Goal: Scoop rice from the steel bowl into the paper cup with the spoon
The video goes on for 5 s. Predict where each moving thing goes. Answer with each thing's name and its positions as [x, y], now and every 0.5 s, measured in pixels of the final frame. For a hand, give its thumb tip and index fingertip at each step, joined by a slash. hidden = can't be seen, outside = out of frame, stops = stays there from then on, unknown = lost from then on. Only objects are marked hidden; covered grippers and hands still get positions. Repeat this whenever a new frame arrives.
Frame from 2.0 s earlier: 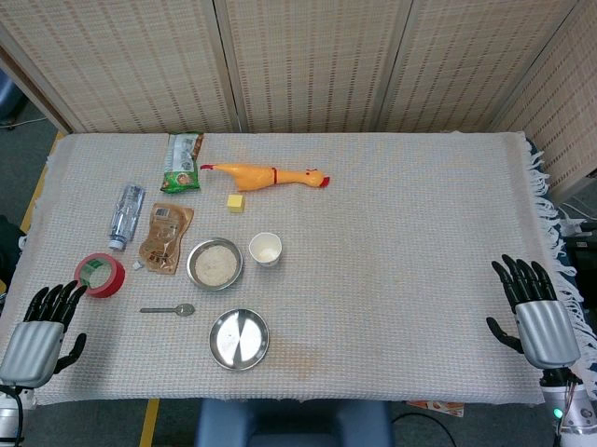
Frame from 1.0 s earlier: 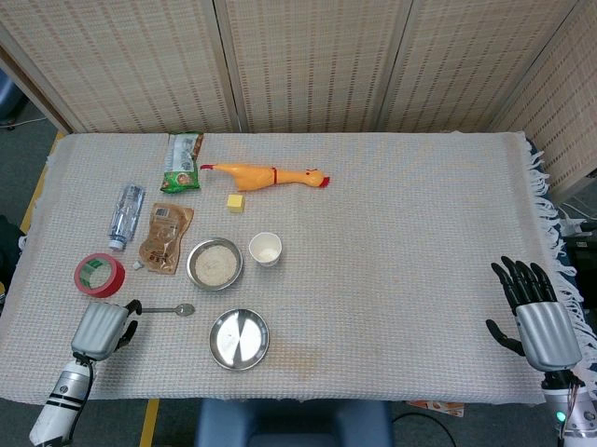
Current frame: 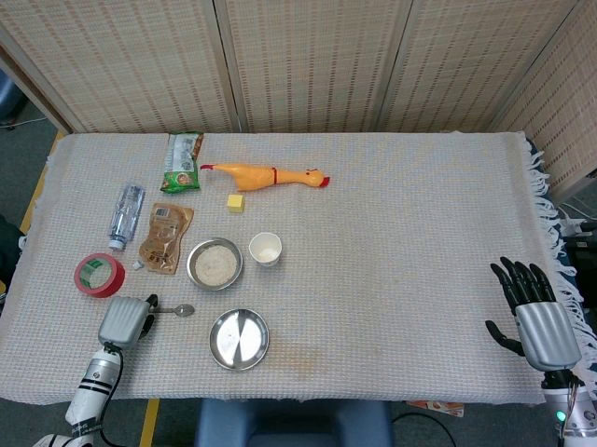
small metal spoon: [169, 310] [169, 310] [168, 314] [163, 305] [167, 277] [179, 258] [189, 256] [198, 259] [201, 263] [196, 258] [197, 248]
left robot hand: [152, 315]/[155, 304] [152, 313]/[154, 305] [152, 312]/[154, 305] [147, 302]/[148, 293] [151, 272]/[154, 260] [166, 253]/[167, 241] [183, 250]/[183, 240] [194, 254]/[195, 245] [194, 257]/[196, 247] [180, 253]/[182, 240] [179, 246]/[180, 230]

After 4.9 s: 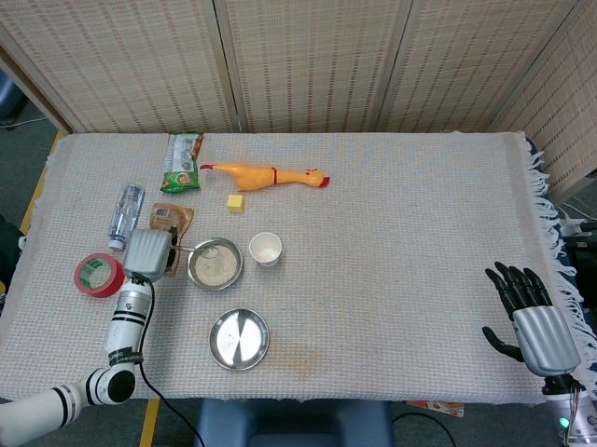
small metal spoon: [192, 250] [216, 244] [236, 245] [242, 244] [246, 241] [246, 238] [247, 237] [244, 235] [238, 234] [232, 228] [193, 267]
left robot hand: [174, 247]/[174, 231] [199, 243]/[200, 226] [220, 241]/[224, 224] [227, 238]/[231, 224] [234, 236]/[237, 224] [237, 235]/[240, 224] [241, 234]/[242, 224] [240, 232]/[238, 223] [237, 231]/[231, 222] [223, 226]/[221, 216] [179, 265]/[180, 252]

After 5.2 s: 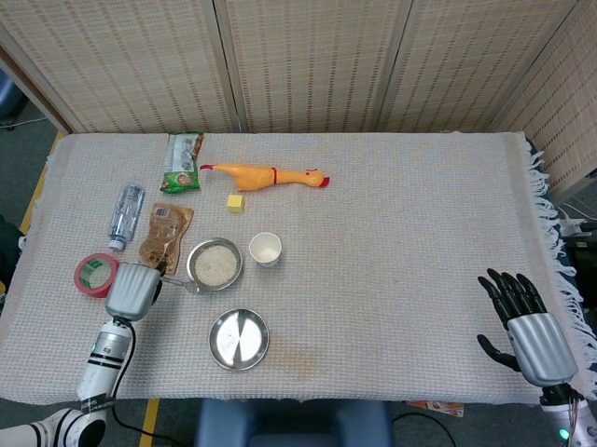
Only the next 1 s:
small metal spoon: [177, 283] [167, 297] [165, 300]
left robot hand: [161, 280]/[163, 266] [150, 297]/[153, 278] [140, 305]/[144, 268]

